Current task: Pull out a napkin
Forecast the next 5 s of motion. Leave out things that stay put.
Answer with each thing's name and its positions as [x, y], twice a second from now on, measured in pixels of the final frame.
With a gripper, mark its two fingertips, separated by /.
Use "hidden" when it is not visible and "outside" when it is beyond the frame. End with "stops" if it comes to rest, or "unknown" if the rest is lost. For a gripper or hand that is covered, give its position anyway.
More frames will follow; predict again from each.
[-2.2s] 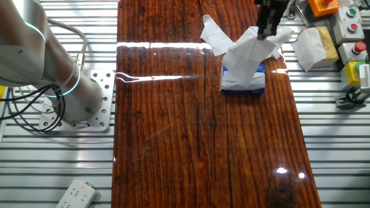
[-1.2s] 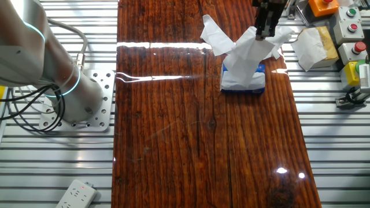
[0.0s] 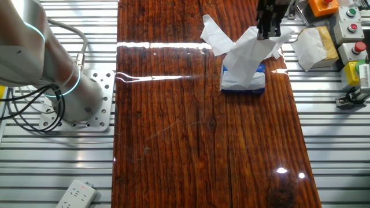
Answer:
white paper napkin: [246, 59] [246, 59] [243, 60] [243, 53] [246, 46] [250, 40] [250, 38] [248, 41] [246, 42] stops
gripper: [260, 39]/[260, 39] [260, 38]/[260, 38] [256, 37]/[256, 37] [254, 24]/[254, 24] [255, 16]/[255, 16] [261, 11]/[261, 11] [259, 19]/[259, 19] [258, 21]/[258, 21] [258, 23]/[258, 23] [257, 25]/[257, 25] [256, 27]/[256, 27]

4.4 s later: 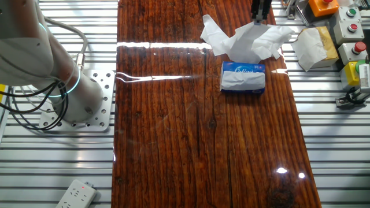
white paper napkin: [246, 43] [245, 44] [244, 45] [244, 46] [243, 47] [243, 48] stops
gripper: [257, 24]/[257, 24] [257, 26]/[257, 26] [255, 28]/[255, 28] [254, 30]/[254, 30] [253, 31]/[253, 31] [252, 30]/[252, 35] [252, 30]/[251, 35] [256, 29]/[255, 34] [262, 34]/[261, 38] [265, 42]/[265, 42] [259, 41]/[259, 41]

